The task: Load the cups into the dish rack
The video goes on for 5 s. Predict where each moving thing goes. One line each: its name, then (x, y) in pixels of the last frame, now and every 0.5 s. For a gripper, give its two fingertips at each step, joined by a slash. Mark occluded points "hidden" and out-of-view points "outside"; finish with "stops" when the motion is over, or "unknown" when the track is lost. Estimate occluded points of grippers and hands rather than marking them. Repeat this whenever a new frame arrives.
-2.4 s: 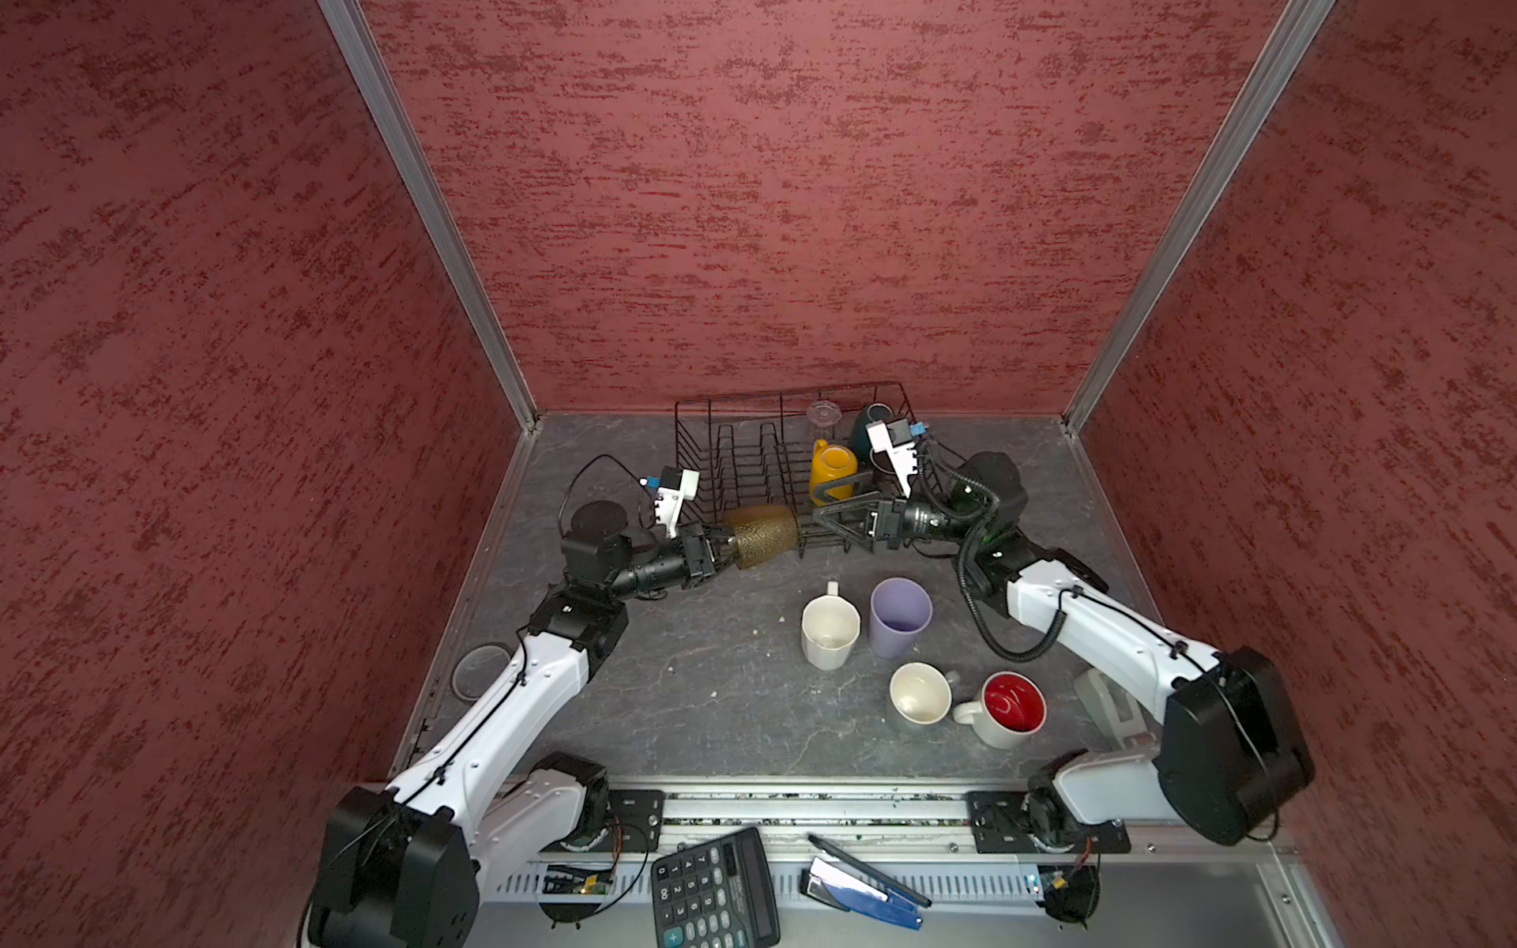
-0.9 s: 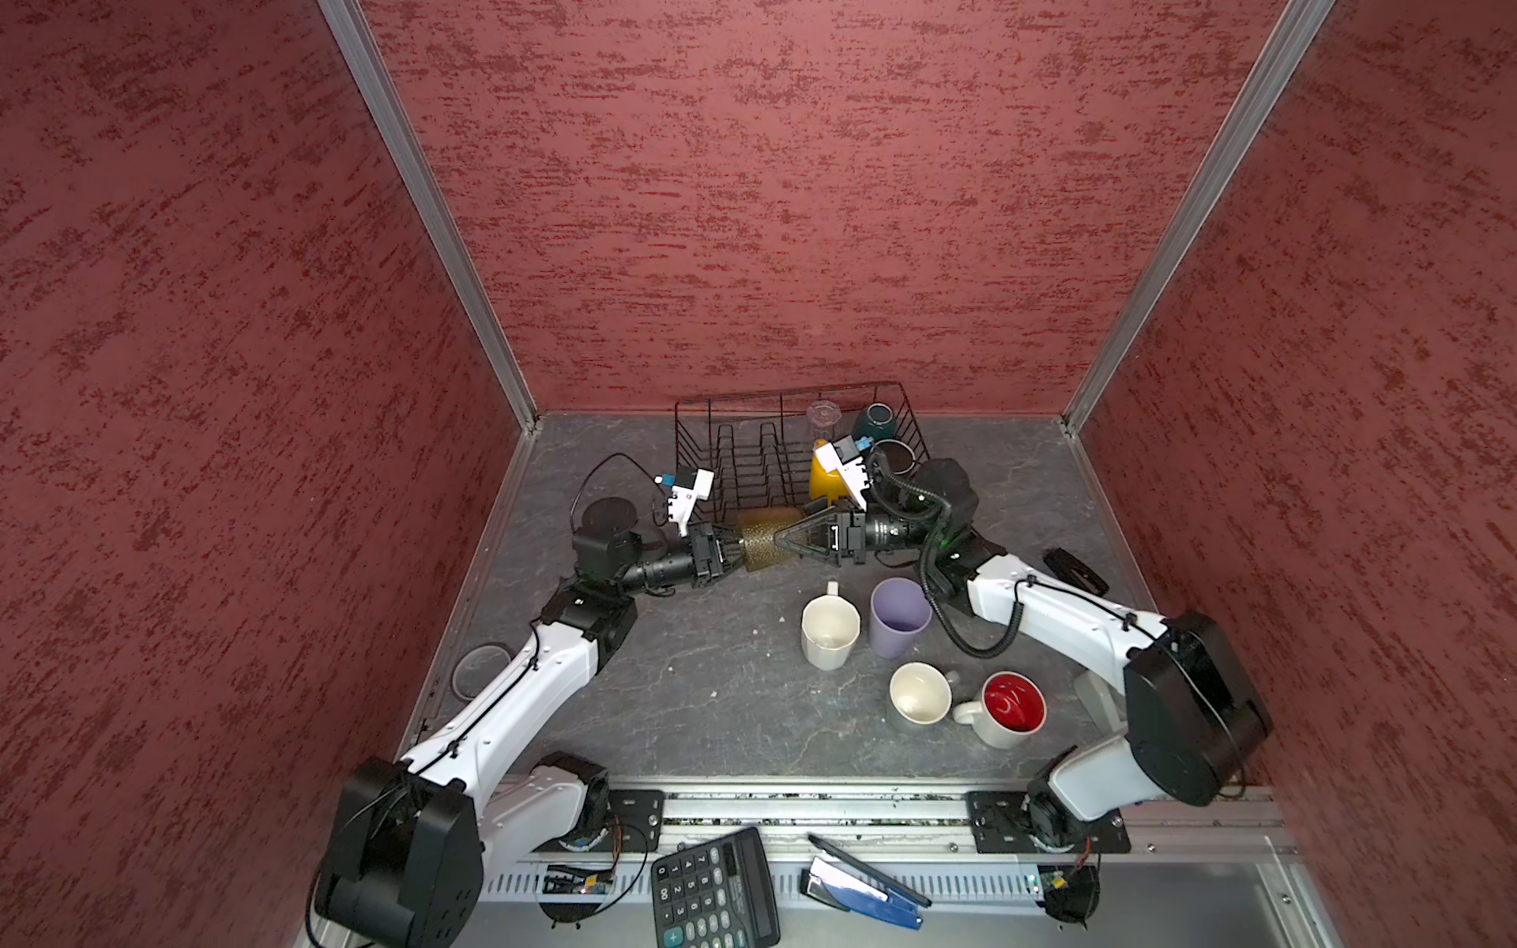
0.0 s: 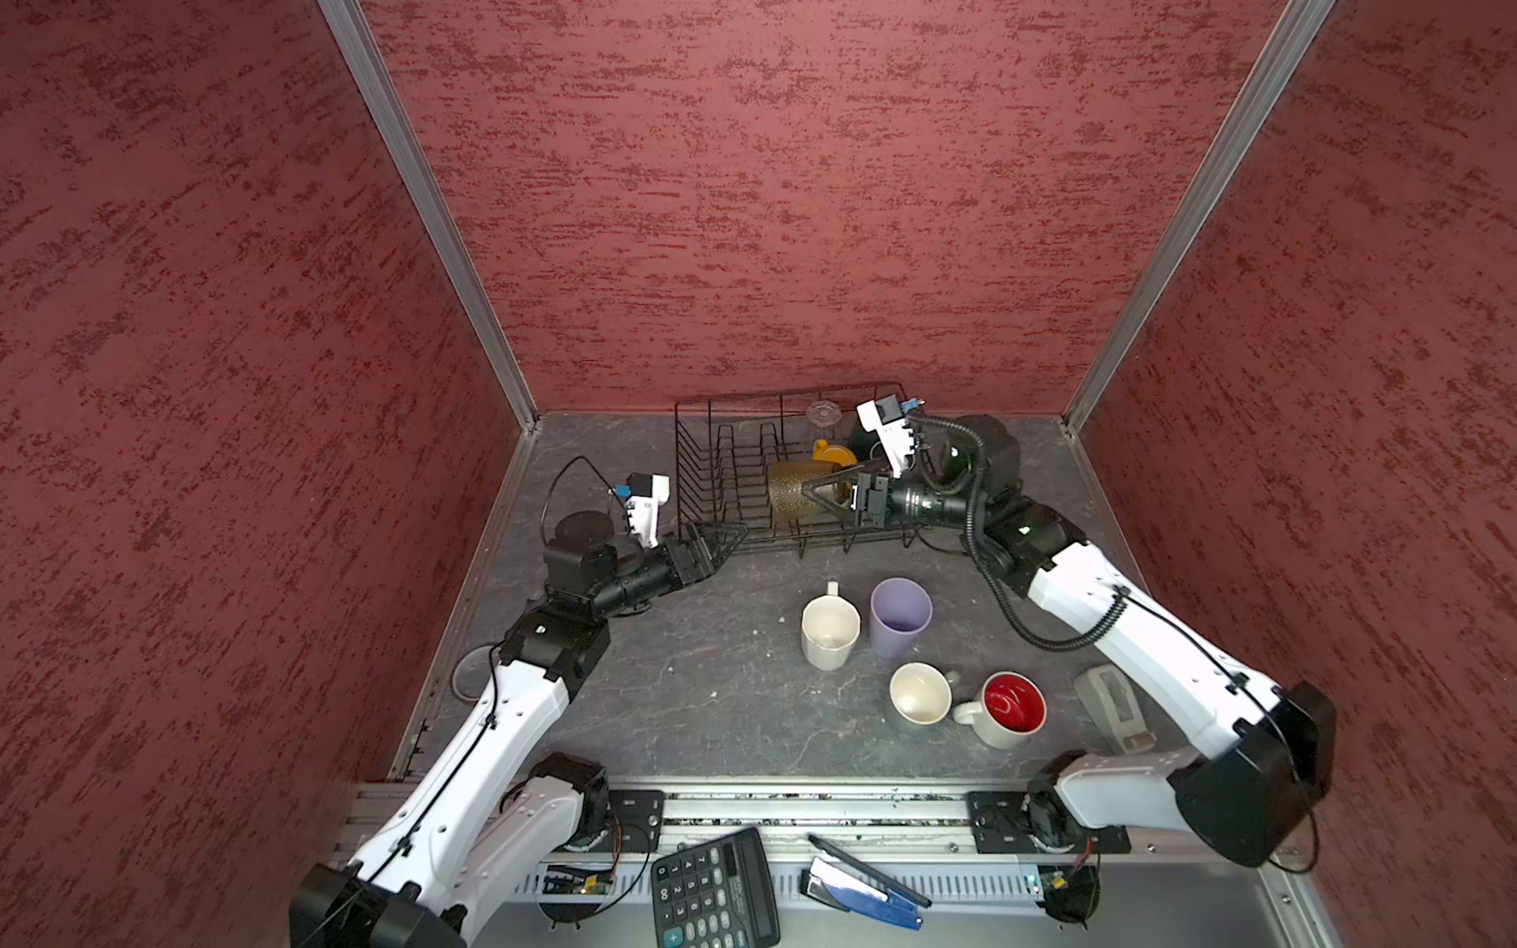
amber glass tumbler: (804, 493) (884, 479) (889, 488) (894, 495) (894, 491) (889, 488) (877, 492) (865, 502) (861, 507) (860, 520) (860, 524)
robot's left gripper: (717, 543)/(745, 529) (661, 557)/(705, 540) (640, 569)/(689, 553) (634, 573)/(683, 556) stops
robot's right gripper: (804, 488)/(820, 479) (877, 479)/(913, 473) (884, 497)/(920, 491) (881, 493)/(916, 488) (880, 485)/(915, 479) (873, 477)/(908, 471) (855, 489)/(887, 484) (845, 499)/(874, 493) (843, 501)/(872, 495) (840, 504)/(875, 496) (844, 488)/(881, 481)

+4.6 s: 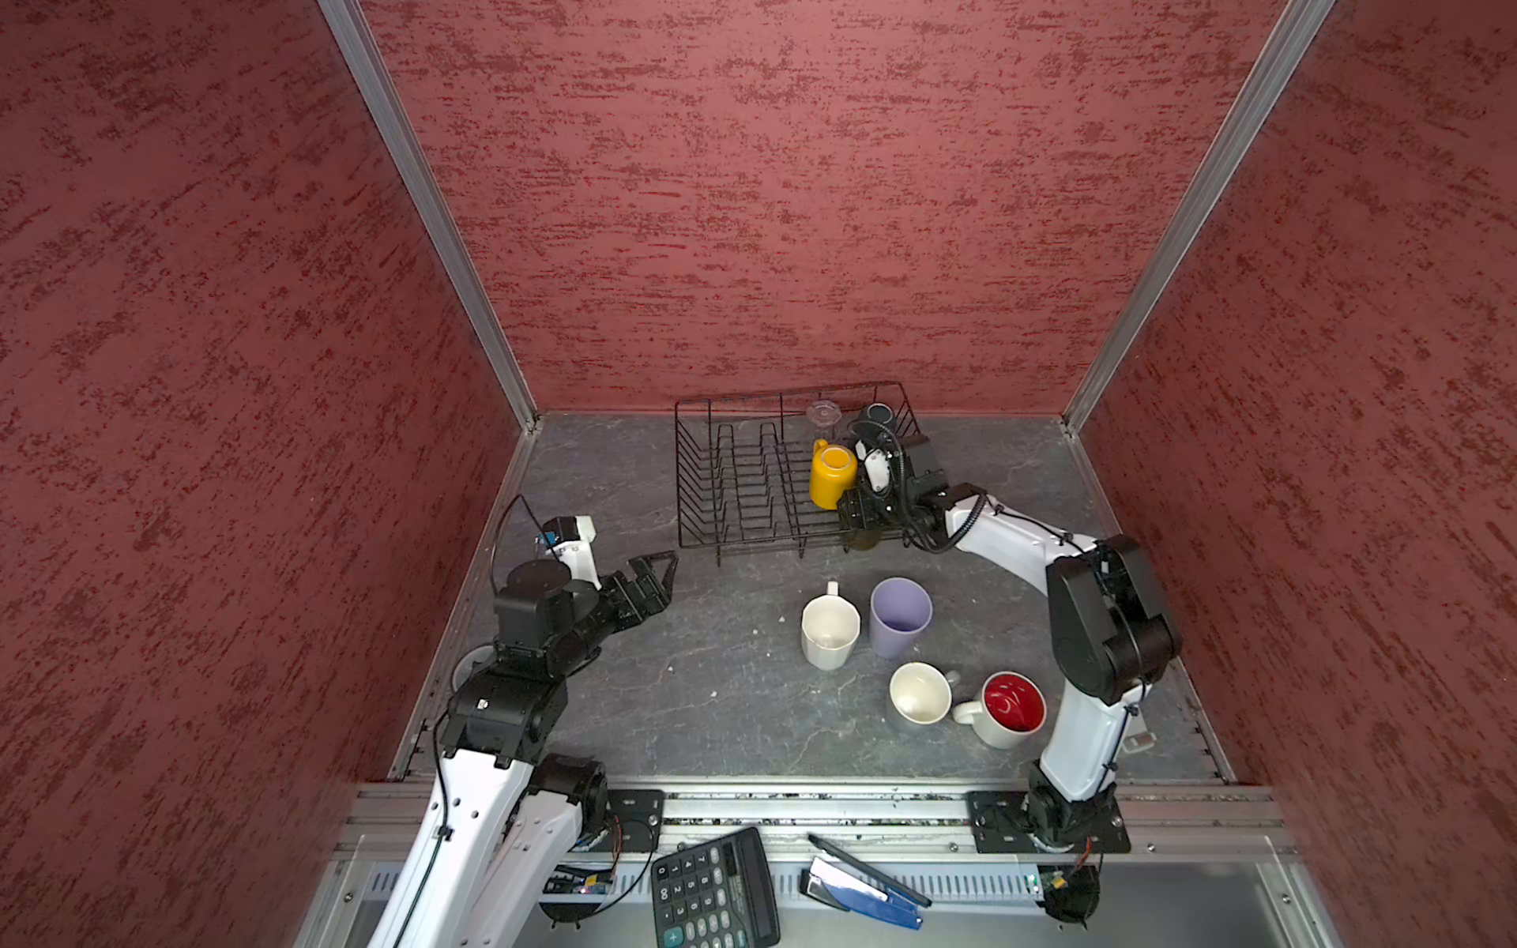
white mug with lettering: (830, 628) (830, 628) (830, 628) (830, 628) (830, 628) (832, 633) (832, 635) (811, 635) (790, 631) (764, 568) (763, 538)
robot's left gripper: (626, 576)/(674, 556) (626, 576)/(674, 557) (668, 603)/(707, 590) (744, 620)/(789, 623) (781, 615)/(825, 620) (791, 620)/(831, 626) (800, 627)/(821, 630) (800, 638)/(805, 638) (757, 636)/(762, 636) (719, 568)/(722, 567) (746, 552)/(747, 551)
robot's right gripper: (839, 505)/(875, 497) (847, 479)/(885, 473) (872, 486)/(921, 480) (872, 485)/(921, 480) (878, 484)/(928, 478) (881, 488)/(932, 480) (882, 490)/(932, 483) (883, 489)/(933, 481) (878, 490)/(926, 481) (848, 502)/(874, 485) (834, 509)/(845, 493)

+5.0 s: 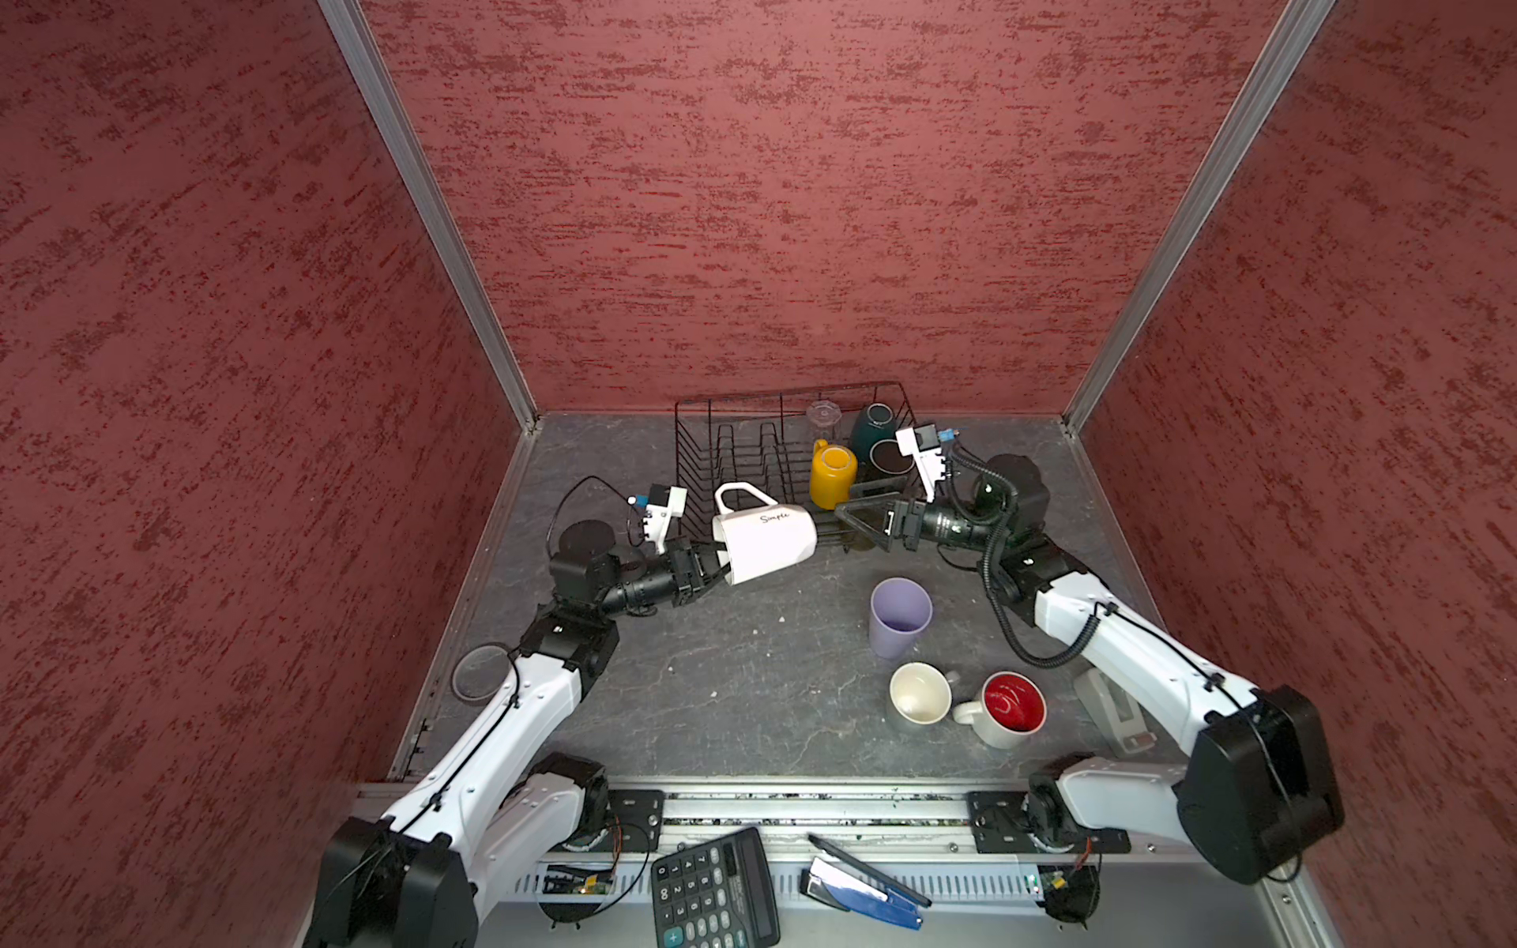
white mug with lettering: (763, 538) (765, 535) (766, 533) (768, 536) (766, 536) (764, 535) (758, 533) (775, 510) (811, 482) (823, 484) (823, 486)
robot's left gripper: (746, 553)/(746, 551) (751, 550)/(752, 548) (751, 550)/(752, 548) (752, 551)/(753, 549) (752, 552)/(753, 550) (749, 549)/(750, 547) (738, 546)/(745, 533) (721, 547)/(733, 529) (676, 544)/(694, 522) (632, 543)/(660, 522) (629, 548)/(657, 526)
robot's right gripper: (835, 508)/(847, 492) (821, 522)/(818, 500) (793, 542)/(792, 521) (771, 550)/(770, 531) (767, 551)/(766, 534) (766, 549)/(765, 532) (763, 544)/(766, 530) (776, 523)/(789, 508) (805, 494)/(831, 481) (817, 486)/(855, 475) (816, 491)/(855, 477)

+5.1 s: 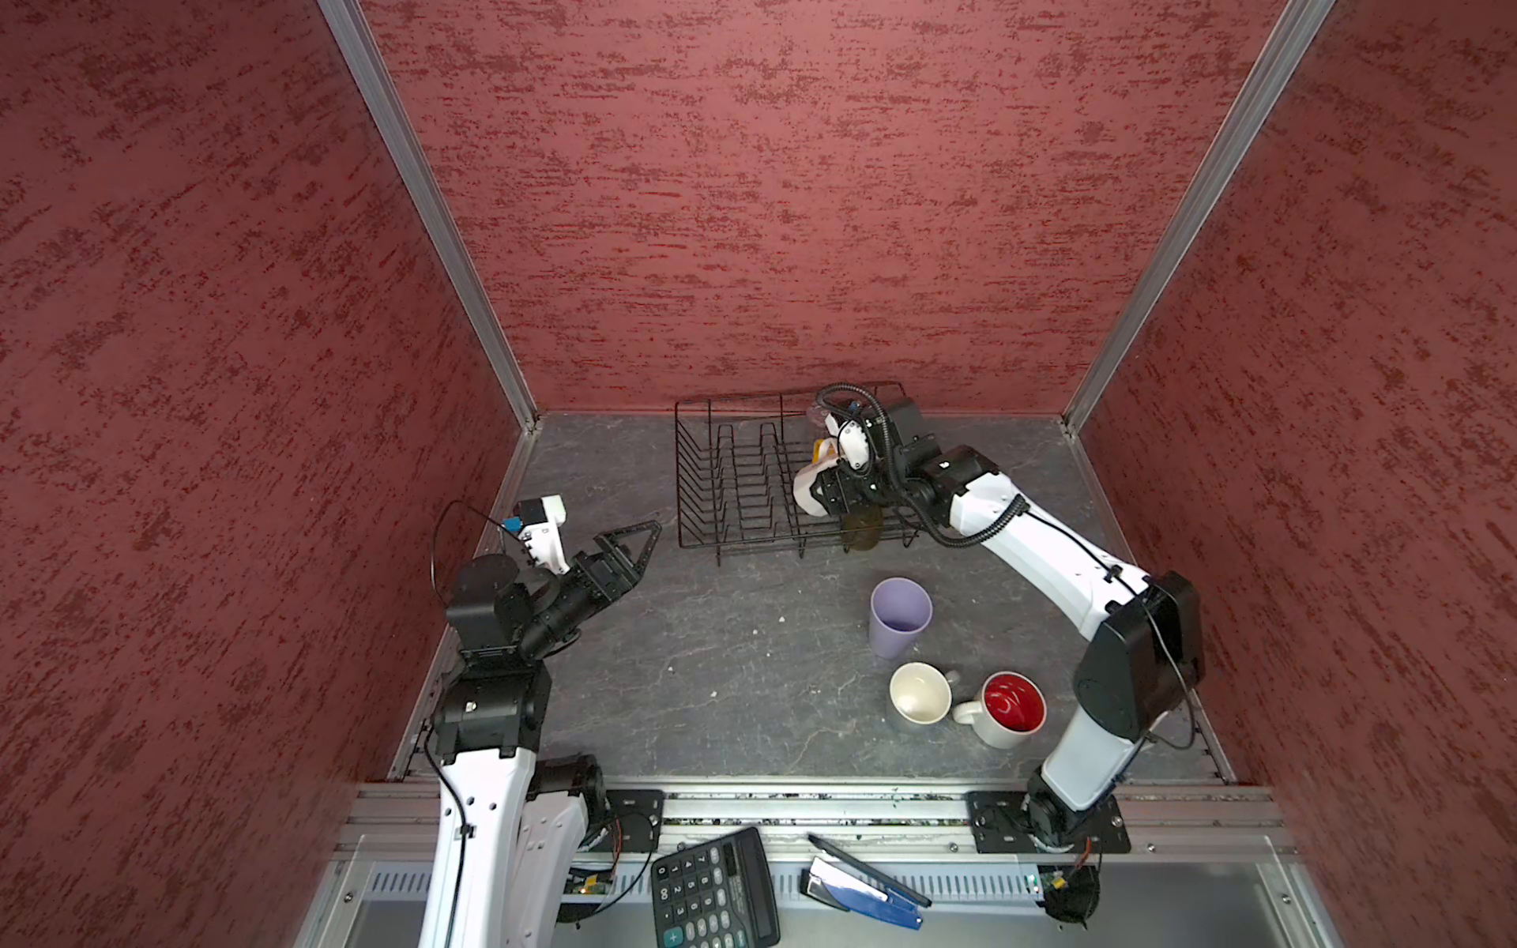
robot's left gripper: (628, 548)/(657, 526) (629, 551)/(657, 528) (630, 555)/(657, 531) (631, 556)/(658, 531) (631, 556)/(657, 531) (629, 556)/(655, 530) (627, 561)/(655, 536) (650, 572)/(682, 553) (748, 617)/(798, 620) (825, 645)/(877, 660) (867, 677)/(918, 695)
robot's right gripper: (815, 490)/(854, 475) (809, 495)/(846, 477) (810, 506)/(844, 484) (813, 511)/(846, 487) (813, 516)/(846, 492) (804, 506)/(845, 478) (806, 462)/(854, 441) (876, 448)/(916, 451) (892, 446)/(928, 454) (903, 459)/(941, 465) (917, 469)/(959, 474)

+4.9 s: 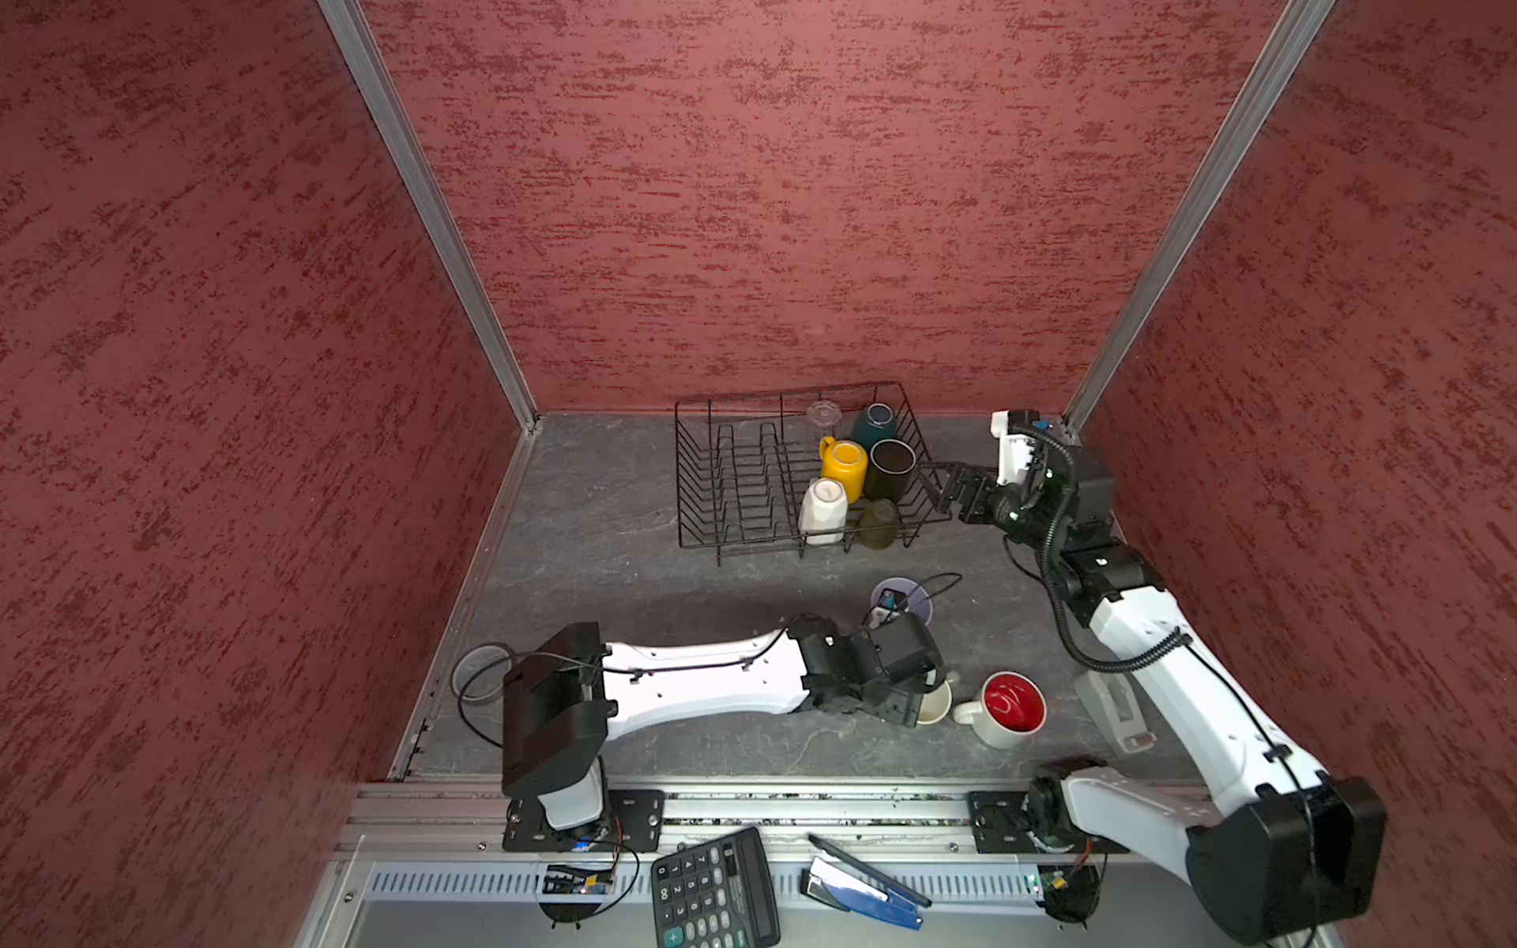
grey mug with cream interior: (920, 694) (920, 694) (920, 698) (915, 702) (891, 707) (817, 646) (764, 562) (756, 514) (764, 512) stops
robot's left gripper: (863, 677)/(915, 695) (867, 682)/(915, 699) (873, 688)/(908, 700) (883, 696)/(892, 698) (868, 701)/(873, 702) (794, 656)/(799, 657) (714, 552)/(717, 550) (744, 530)/(745, 528) (753, 527)/(753, 525) stops
robot's right gripper: (916, 466)/(958, 471) (922, 472)/(965, 476) (924, 476)/(967, 480) (925, 477)/(968, 481) (924, 478)/(966, 482) (919, 475)/(959, 479) (899, 470)/(919, 466) (843, 489)/(851, 465) (805, 508)/(815, 477) (773, 518)/(779, 487) (753, 524)/(758, 493)

